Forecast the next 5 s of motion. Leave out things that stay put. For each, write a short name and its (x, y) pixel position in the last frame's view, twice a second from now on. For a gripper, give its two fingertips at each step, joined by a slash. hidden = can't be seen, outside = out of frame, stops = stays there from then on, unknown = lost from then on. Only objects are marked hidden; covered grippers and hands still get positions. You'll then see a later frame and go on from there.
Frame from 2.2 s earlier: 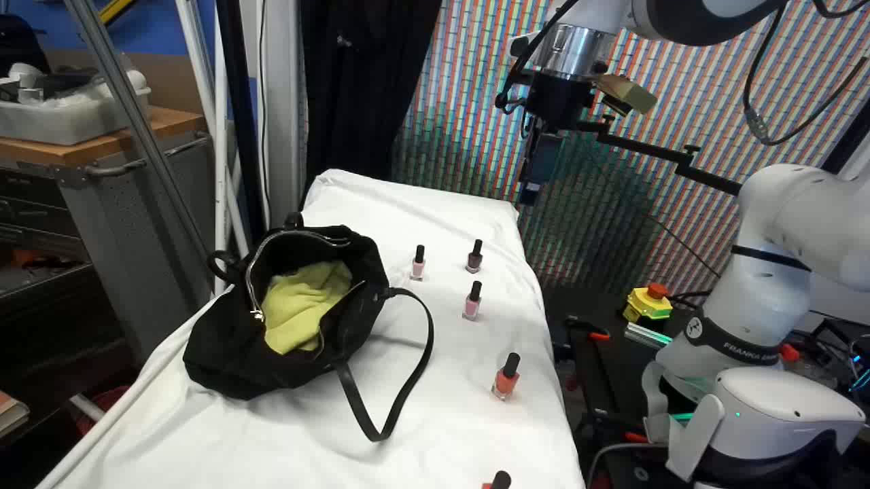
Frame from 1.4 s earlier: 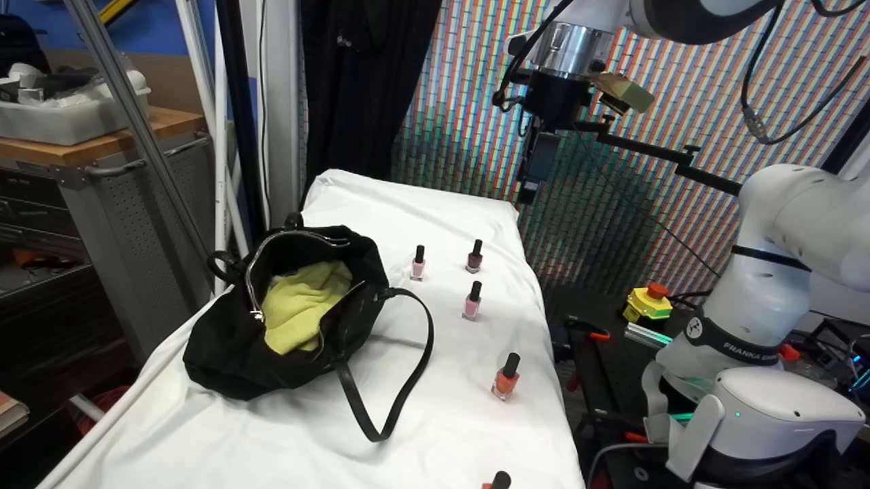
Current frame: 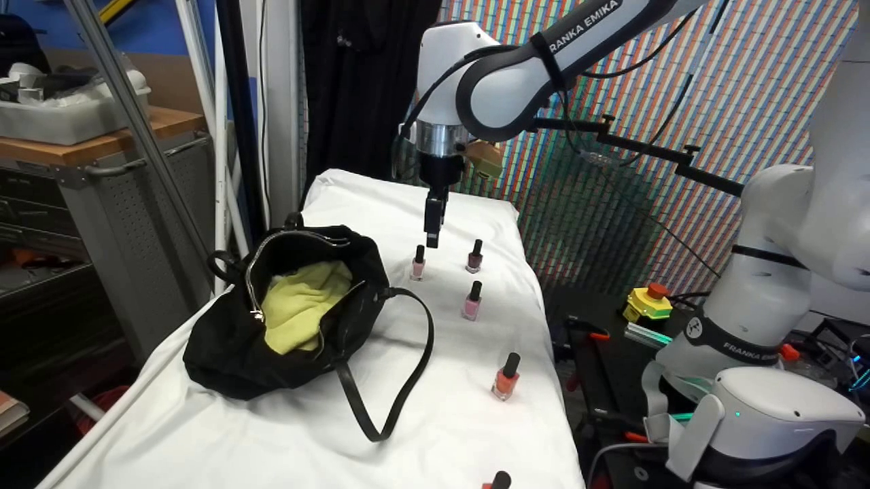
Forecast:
pale peach nail polish bottle: (417, 264) (417, 264) (417, 264) (417, 264) (417, 264) (417, 264) (414, 258) (408, 249) (403, 240) (368, 241) (328, 243)
gripper: (438, 223)/(433, 245) (431, 237)/(428, 260) (426, 249)/(425, 272) (424, 260)/(426, 283) (424, 261)/(426, 285) (420, 260)/(421, 284) (420, 268)/(420, 282) (420, 270)/(420, 281) (406, 248)/(406, 259) (382, 213)/(380, 226) (332, 228)/(328, 243)

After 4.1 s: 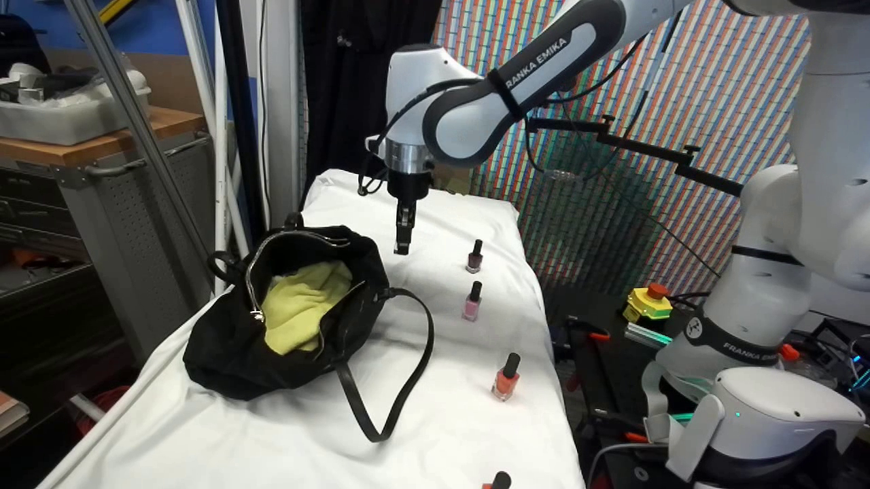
pale peach nail polish bottle: (402, 239) (362, 241) (323, 244) (287, 249) (307, 300) (313, 314) stops
gripper: (404, 242)/(403, 253) (377, 213)/(374, 226) (326, 230)/(321, 246) (294, 243)/(285, 260) (290, 230)/(270, 264) (307, 199)/(276, 231) (380, 192)/(343, 216) (441, 206)/(403, 224) (464, 216)/(428, 231) (480, 218)/(446, 230) (488, 220)/(460, 233)

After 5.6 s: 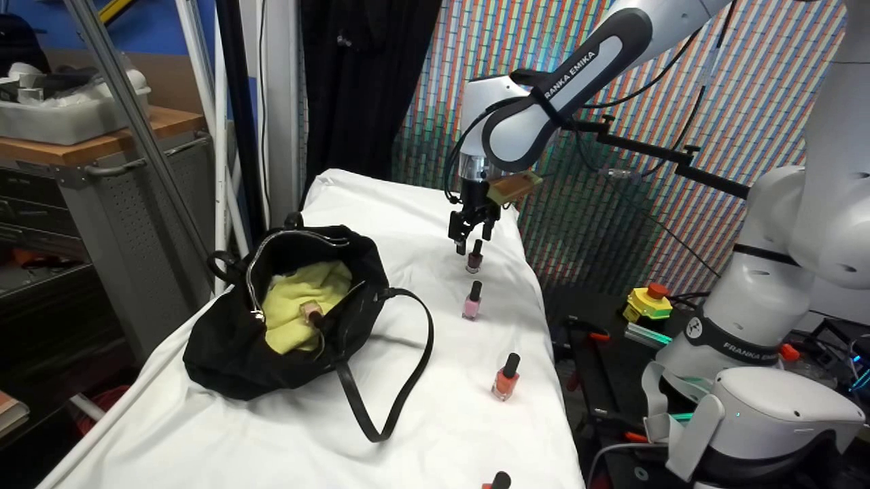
gripper: (485, 239)/(462, 253) (485, 254)/(464, 269) (482, 255)/(462, 269) (479, 260)/(460, 273) (479, 256)/(460, 270) (476, 246)/(456, 261) (484, 252)/(463, 269) (488, 259)/(468, 276) (487, 264)/(466, 280) (488, 261)/(466, 276) (489, 253)/(467, 268)

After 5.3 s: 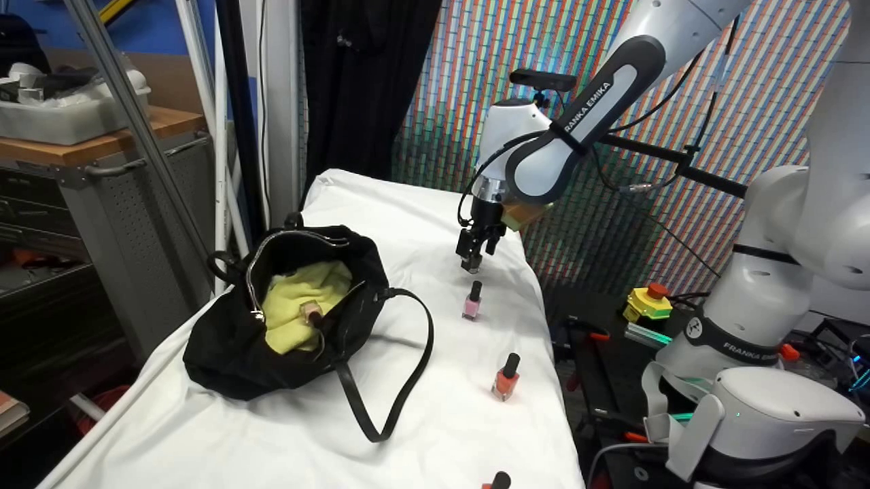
dark mauve nail polish bottle: (474, 258) (474, 258) (474, 258) (474, 258) (474, 258) (471, 256) (432, 218) (383, 186) (316, 188) (290, 211) (290, 230)
gripper: (488, 253)/(466, 268) (489, 258)/(467, 272) (487, 260)/(465, 273) (485, 263)/(467, 274) (480, 267)/(471, 273) (476, 265)/(467, 271) (450, 227)/(441, 236) (388, 181)/(378, 193) (320, 190)/(310, 205) (300, 199)/(291, 214) (304, 229)/(295, 245)

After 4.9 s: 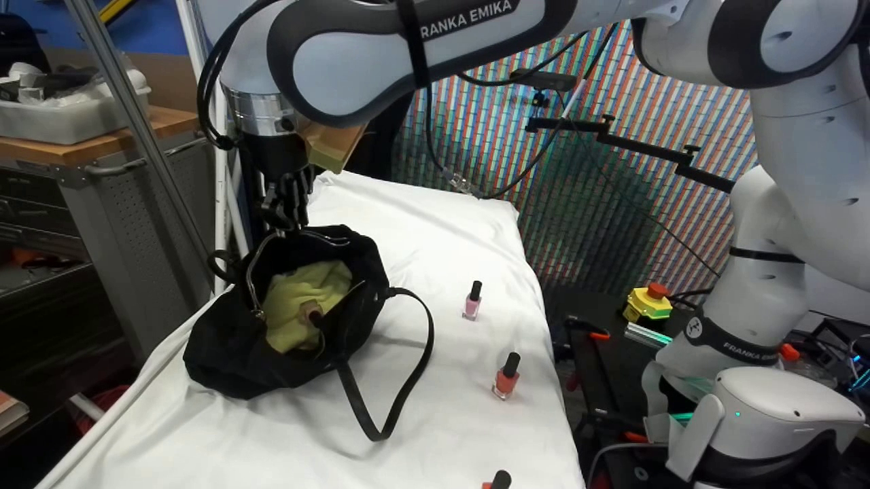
dark mauve nail polish bottle: (290, 225) (294, 245) (326, 291) stops
gripper: (302, 221)/(293, 236) (308, 237)/(300, 253) (314, 224)/(297, 256) (325, 202)/(301, 237) (382, 212)/(354, 242) (445, 242)/(419, 267) (465, 253)/(445, 277) (467, 263)/(453, 288) (471, 278)/(461, 304) (470, 290)/(464, 317) (469, 296)/(466, 324)

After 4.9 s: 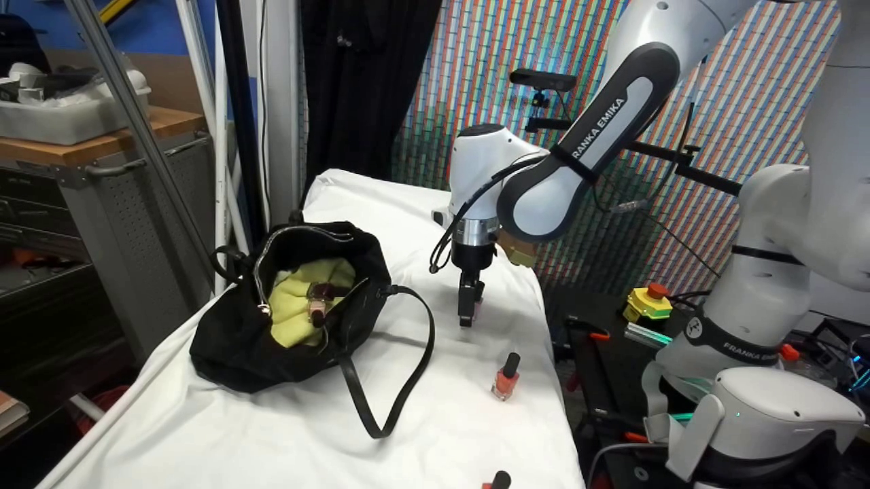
pink nail polish bottle: (472, 302) (472, 302) (472, 302) (472, 302) hidden hidden hidden (472, 302) (455, 271) (437, 239) (421, 217)
gripper: (469, 296)/(466, 324) (464, 292)/(461, 320) (463, 286)/(460, 314) (469, 285)/(465, 314) (477, 292)/(474, 322) (471, 294)/(468, 324) (470, 294)/(467, 323) (469, 304)/(467, 320) (472, 305)/(470, 317) (452, 255)/(448, 268) (394, 205)/(388, 218)

